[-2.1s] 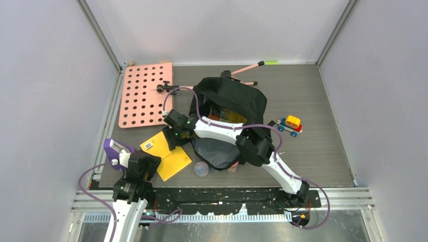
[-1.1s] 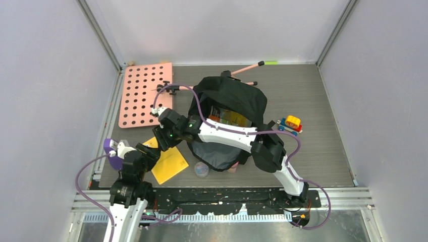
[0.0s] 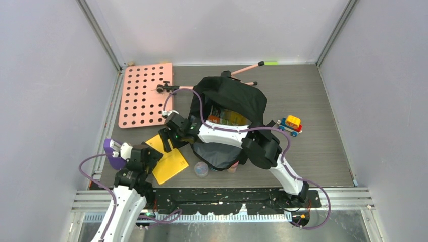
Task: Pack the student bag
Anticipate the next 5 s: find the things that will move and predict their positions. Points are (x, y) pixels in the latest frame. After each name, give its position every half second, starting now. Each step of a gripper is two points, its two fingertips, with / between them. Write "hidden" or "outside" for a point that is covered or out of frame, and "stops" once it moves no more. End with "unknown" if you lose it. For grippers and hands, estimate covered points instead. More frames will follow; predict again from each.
yellow notebook: (166, 157) (165, 154) (165, 152) (163, 151) (162, 151) (165, 154) (167, 155) (167, 153) (166, 150) stops
robot's left gripper: (149, 169)/(159, 154) (152, 164)/(157, 157) (152, 162)/(155, 157) (152, 164)/(155, 160) (155, 158)/(159, 154) (155, 149)/(161, 143) (148, 162)/(159, 149) (151, 163)/(161, 150) (151, 156)/(160, 147) (152, 155)/(160, 147) (155, 150)/(163, 143)
robot's right gripper: (165, 150)/(178, 144) (168, 147)/(177, 144) (171, 145)/(177, 143) (170, 143)/(174, 141) (164, 142)/(168, 140) (162, 140)/(168, 137) (167, 143)/(180, 138) (168, 149)/(178, 145) (173, 144)/(180, 143) stops

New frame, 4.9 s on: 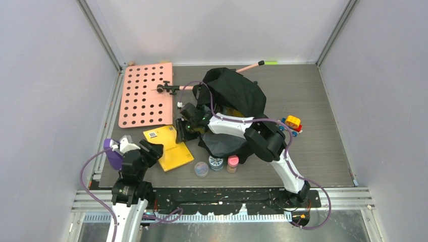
yellow notebook: (169, 148) (164, 148) (158, 153) (157, 159) (156, 165) (157, 164) (163, 158) (172, 152) (171, 156) (173, 156) (175, 154)
robot's left gripper: (154, 152)/(162, 145) (166, 140)/(172, 137) (165, 145)/(174, 141) (154, 149)/(166, 140) (149, 157)/(164, 145) (143, 156)/(158, 142) (149, 154)/(163, 141) (152, 156)/(165, 143) (153, 155)/(166, 142) (157, 154)/(166, 143) (158, 154)/(165, 145)
robot's right gripper: (176, 144)/(182, 143) (168, 156)/(173, 154) (168, 155)/(174, 154) (165, 154)/(171, 153) (172, 148)/(183, 148) (173, 149)/(179, 148) (179, 135)/(180, 135) (181, 131)/(190, 129) (179, 146)/(190, 144) (179, 149)/(187, 148) (183, 146)/(189, 144)

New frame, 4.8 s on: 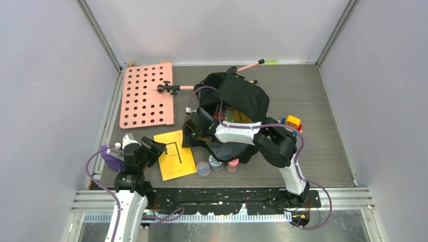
yellow notebook: (175, 155) (175, 150) (173, 141) (174, 136) (175, 134) (175, 134) (169, 137) (170, 138) (172, 120) (196, 111) (221, 102)
robot's left gripper: (158, 154)/(165, 145) (159, 151)/(166, 143) (159, 148)/(167, 140) (159, 144)/(167, 136) (159, 141)/(166, 135) (159, 141)/(165, 135) (155, 143)/(162, 137) (147, 129)/(160, 120) (151, 127)/(166, 121) (166, 129)/(178, 123) (197, 124)/(211, 119)
robot's right gripper: (182, 147)/(189, 146) (182, 142)/(188, 140) (176, 129)/(182, 128) (173, 122)/(179, 120) (172, 125)/(182, 121) (174, 129)/(185, 125) (175, 129)/(177, 128) (172, 131)/(173, 131) (177, 112)/(179, 111) (203, 108)/(204, 107) (232, 107)/(234, 104)

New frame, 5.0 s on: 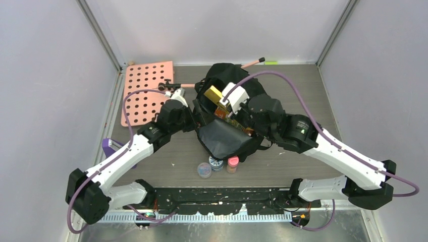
yellow notebook: (224, 102) (221, 98) (221, 92) (223, 91) (225, 90) (228, 89) (228, 89) hidden hidden hidden (238, 88)
black backpack: (231, 112) (231, 112) (232, 112) (233, 111) (234, 110) (235, 109) (233, 110) (233, 109) (233, 107) (231, 104) (230, 102)
orange and green book: (233, 121) hidden hidden hidden hidden (230, 120) (232, 120) (234, 118) (232, 115) (229, 111) (226, 107)
robot's left gripper: (198, 123)/(213, 117) (198, 119)/(214, 113) (204, 117)/(208, 115) (204, 117)/(208, 116) (204, 116)/(207, 115) (204, 116)/(207, 115) (189, 101)/(206, 100) (208, 94)/(208, 94) (205, 97)/(205, 97) stops
robot's right gripper: (233, 108)/(235, 106) (229, 108)/(230, 106) (226, 101)/(227, 99) (234, 98)/(235, 96) (237, 95)/(238, 92) (240, 95)/(241, 92) (241, 96)/(242, 94) (241, 95)/(243, 93) (241, 96)/(243, 94) (238, 90)/(239, 87) (238, 82)/(240, 78)

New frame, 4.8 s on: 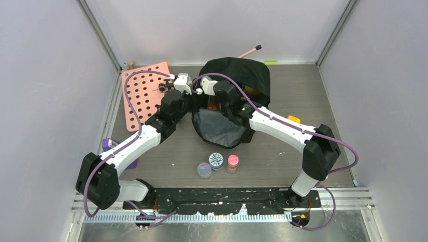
yellow notebook: (238, 89) (238, 87) hidden hidden (231, 97) (230, 96) (224, 93) (223, 92) hidden hidden (226, 99)
black backpack: (231, 102) (230, 100) (229, 102) (227, 107) (226, 109) (226, 109) (225, 108) (225, 107) (225, 110) stops
robot's right gripper: (238, 83)/(240, 79) (235, 79)/(236, 75) (232, 84)/(234, 78) (235, 97)/(244, 85) (238, 116)/(251, 104) (228, 110)/(237, 104) (227, 102)/(234, 97) (229, 103)/(229, 103) (225, 100)/(225, 100) (217, 114)/(227, 100) (216, 135)/(229, 121)

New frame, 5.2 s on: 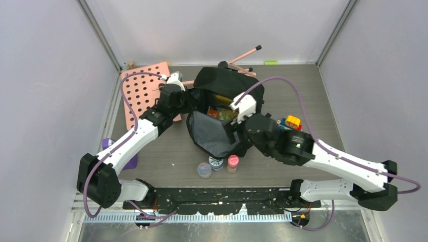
black backpack: (224, 112) (219, 113) (214, 113) (213, 112) (213, 112) (213, 112) (213, 112) (214, 111) stops
robot's left gripper: (196, 102)/(197, 101) (188, 100)/(189, 99) (182, 98)/(185, 97) (170, 104)/(187, 98) (167, 139)/(182, 131) (180, 153)/(186, 147) (191, 145)/(192, 143) (190, 123)/(190, 123) (198, 102)/(198, 102) (205, 93)/(206, 92) (203, 95)/(204, 94)
robot's right gripper: (225, 126)/(243, 115) (255, 130)/(273, 124) (242, 142)/(252, 137) (236, 136)/(243, 132) (236, 134)/(236, 134) (239, 130)/(239, 130) (242, 129)/(242, 129) (245, 129)/(247, 128) (241, 132)/(254, 125) (228, 122)/(246, 109) (207, 117)/(221, 97)

